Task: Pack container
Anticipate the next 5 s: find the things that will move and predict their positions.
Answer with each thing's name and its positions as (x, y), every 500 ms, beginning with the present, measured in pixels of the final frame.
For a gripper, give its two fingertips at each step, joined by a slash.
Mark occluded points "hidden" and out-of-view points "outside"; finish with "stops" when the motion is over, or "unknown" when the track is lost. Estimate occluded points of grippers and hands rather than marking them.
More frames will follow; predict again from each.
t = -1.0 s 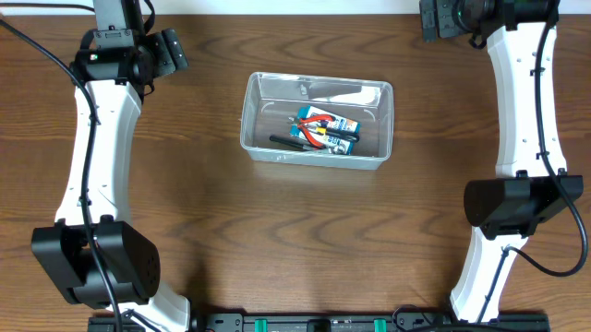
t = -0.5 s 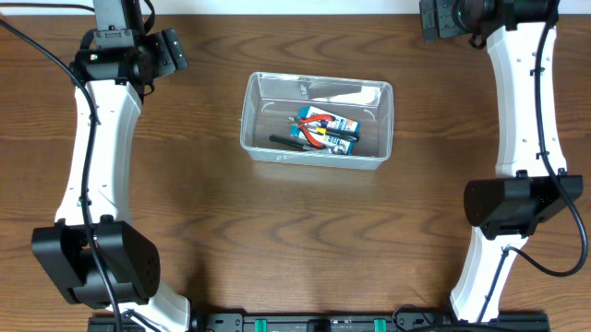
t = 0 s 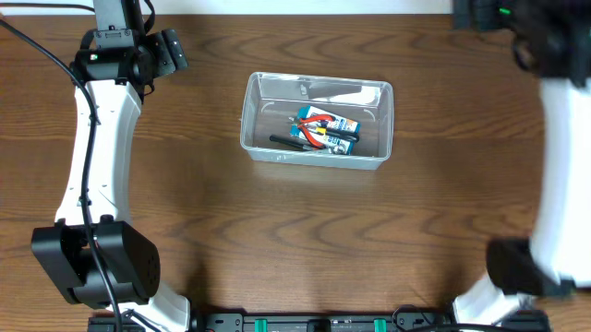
robot's left gripper: (124, 67)/(170, 51) (124, 67)/(170, 51) (124, 67)/(170, 51) (124, 67)/(170, 51) (124, 67)/(170, 51) (124, 67)/(170, 51) (124, 67)/(170, 51) (124, 67)/(170, 51) (124, 67)/(171, 51) (122, 66)/(169, 50) outside/(74, 46)
robot's right gripper: outside outside (532, 177)/outside (461, 173)/(522, 174) (438, 177)/(492, 177) (431, 180)/(484, 179) (431, 181)/(484, 179) (428, 184)/(480, 182) stops

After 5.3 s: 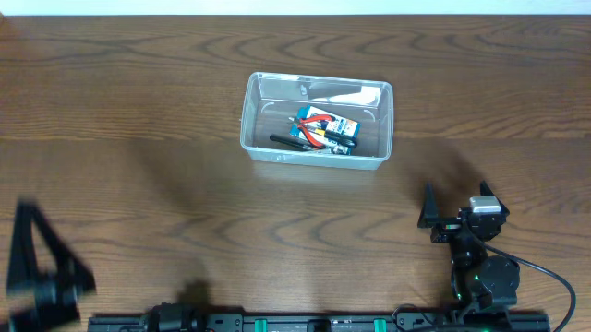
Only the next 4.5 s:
robot's left gripper: outside/(28, 195) (9, 248)/(80, 217) (102, 187)/(143, 161) (116, 196)/(153, 173) (137, 197)/(173, 176) (142, 199)/(177, 178) (143, 199)/(179, 179) (136, 196)/(184, 183) stops

